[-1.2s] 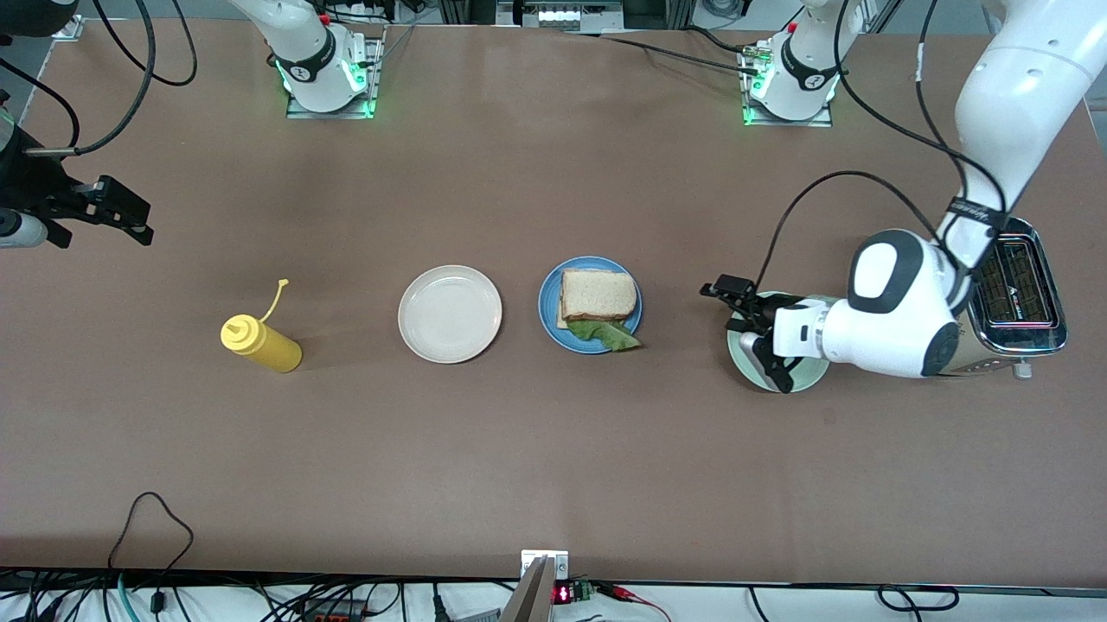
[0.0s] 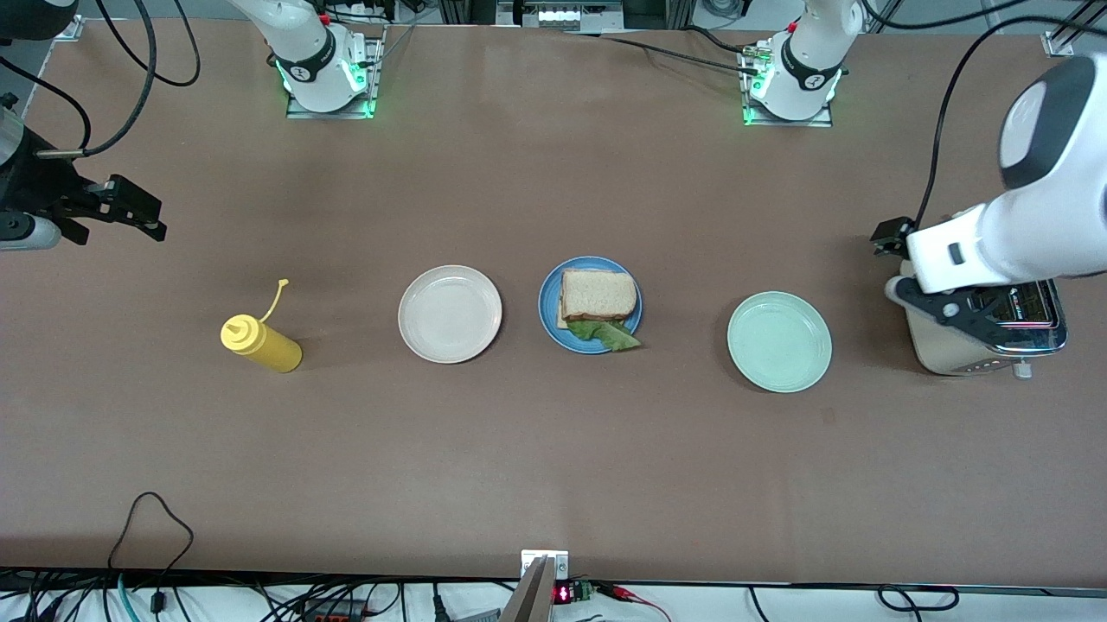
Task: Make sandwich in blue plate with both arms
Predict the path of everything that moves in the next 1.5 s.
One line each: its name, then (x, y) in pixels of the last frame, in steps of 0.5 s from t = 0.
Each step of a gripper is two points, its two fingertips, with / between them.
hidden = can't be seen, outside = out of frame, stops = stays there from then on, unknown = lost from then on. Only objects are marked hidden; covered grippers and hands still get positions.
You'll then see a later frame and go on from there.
robot's left gripper: (881, 250)/(940, 281) (912, 251)/(981, 261) (920, 234)/(991, 241) (912, 220)/(982, 227)

